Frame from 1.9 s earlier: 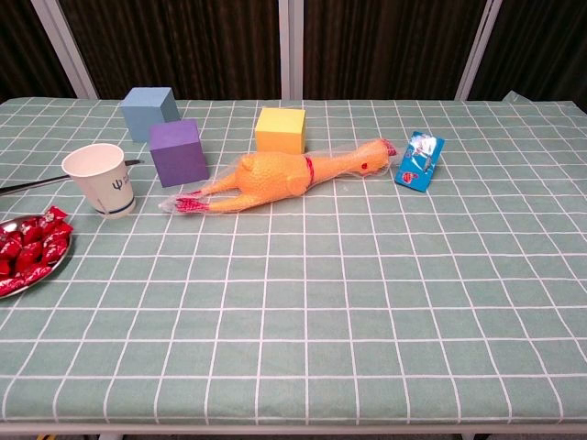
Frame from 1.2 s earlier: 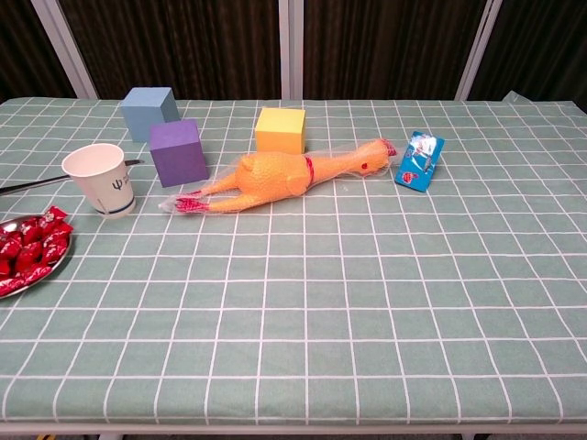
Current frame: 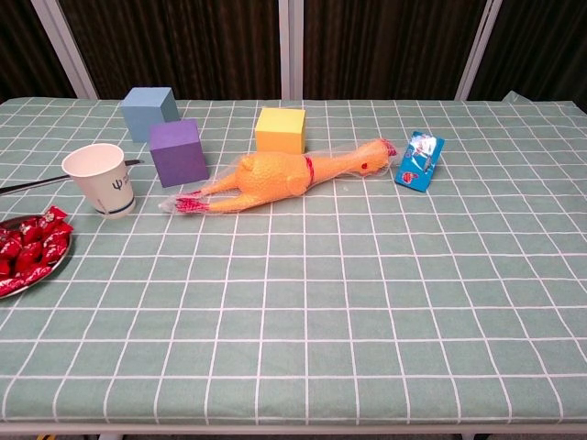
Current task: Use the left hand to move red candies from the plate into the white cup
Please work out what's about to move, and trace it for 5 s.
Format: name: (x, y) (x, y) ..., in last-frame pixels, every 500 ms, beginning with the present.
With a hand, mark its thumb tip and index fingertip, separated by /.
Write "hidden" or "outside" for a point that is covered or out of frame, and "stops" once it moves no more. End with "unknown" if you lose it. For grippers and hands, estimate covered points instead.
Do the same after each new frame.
red wrapped candy: hidden hidden hidden hidden hidden hidden hidden (89, 146) (105, 161) hidden hidden
left five-fingered robot hand: outside (0, 246)/(6, 217) (0, 255)/(12, 226) (0, 257)/(3, 232) (0, 253)/(0, 229) outside outside (90, 158)/(87, 141) (96, 158)/(85, 142) (58, 125)/(38, 109) outside

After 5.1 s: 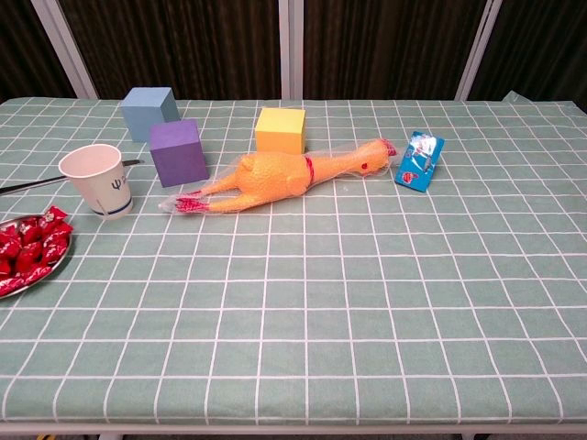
red wrapped candy: hidden hidden hidden hidden hidden hidden hidden (58, 145) (81, 162) hidden hidden
left five-fingered robot hand: outside outside outside outside outside outside outside (68, 157)/(52, 139) (83, 155)/(62, 143) (41, 159)/(21, 145) outside

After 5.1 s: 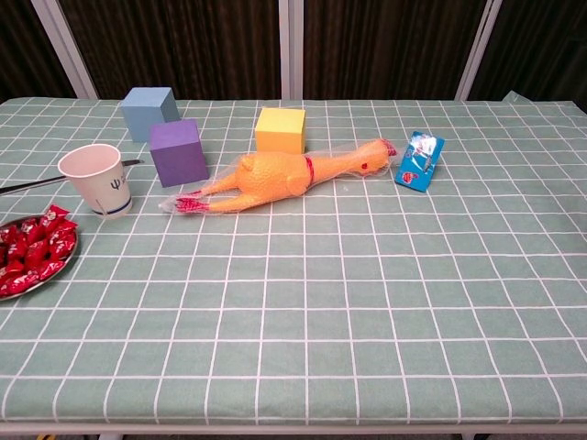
red wrapped candy: (1, 254) (1, 254) (1, 254) (1, 257) (0, 260) hidden hidden (60, 125) (81, 136) (81, 135) (71, 140)
left five-fingered robot hand: outside (0, 252)/(10, 226) (0, 260)/(4, 234) (0, 265)/(3, 245) (0, 266)/(1, 252) (0, 253)/(0, 238) (13, 194)/(12, 176) (75, 147)/(70, 120) (94, 156)/(89, 133) (92, 155)/(90, 135) (82, 160)/(79, 138)

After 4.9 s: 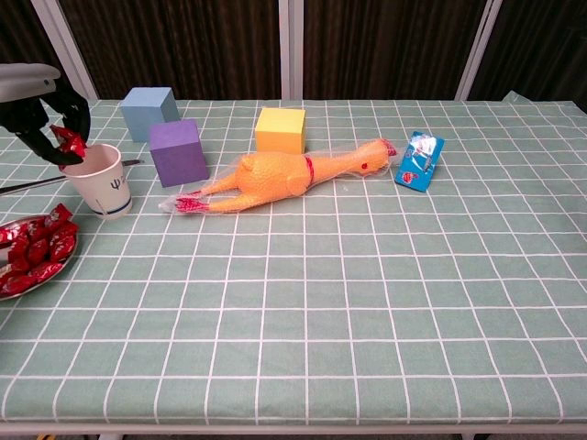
red wrapped candy: (69, 141) (79, 137) (96, 163) (98, 172) stops
red wrapped candy: (38, 229) (38, 229) (38, 229) (38, 229) (38, 229) (38, 229) (39, 233) (32, 238) (19, 246) (13, 252) (15, 240)
red wrapped candy: (17, 247) (17, 247) (17, 247) (17, 247) (17, 247) (17, 247) (15, 246) (9, 248) (3, 253) stops
left five-fingered robot hand: (80, 160)/(77, 138) (90, 157)/(88, 134) (89, 158)/(78, 139) (64, 168)/(56, 149) (18, 217)/(18, 196) (2, 250)/(12, 223) (10, 260)/(28, 228) (16, 264)/(25, 232) (13, 267)/(15, 239) (11, 268)/(11, 242) (11, 251)/(6, 231)

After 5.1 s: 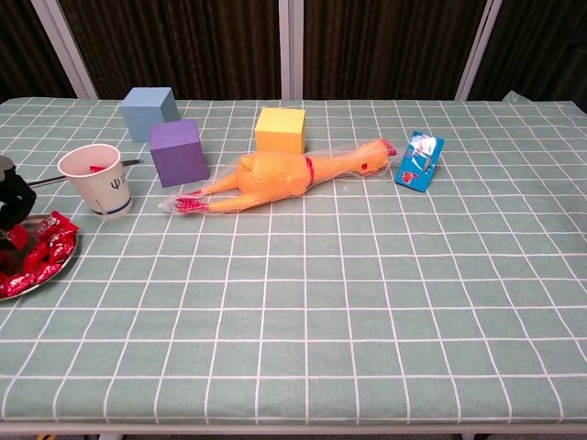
red wrapped candy: (16, 236) (8, 162) (74, 142) (87, 138) (84, 138) hidden hidden hidden hidden hidden hidden
left five-fingered robot hand: (11, 246)/(6, 227) (5, 172)/(0, 149) (75, 153)/(64, 135) (88, 148)/(77, 131) (82, 148)/(68, 133) (78, 148)/(57, 136) outside (0, 250)/(2, 221) (0, 263)/(5, 231) (0, 269)/(8, 238) (2, 267)/(4, 245)

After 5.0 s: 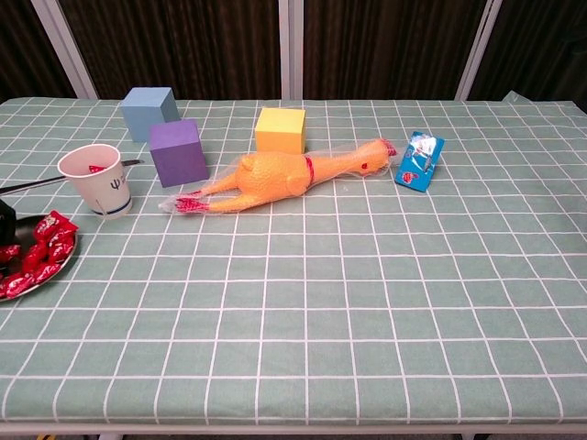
red wrapped candy: (6, 254) (5, 239) (18, 173) (77, 133) (104, 166) stops
left five-fingered robot hand: (2, 267)/(4, 245) (0, 252)/(2, 231) (21, 187)/(14, 166) (81, 143)/(73, 123) (93, 154)/(72, 142) (74, 149)/(52, 136) outside outside outside outside (15, 268)/(11, 235)

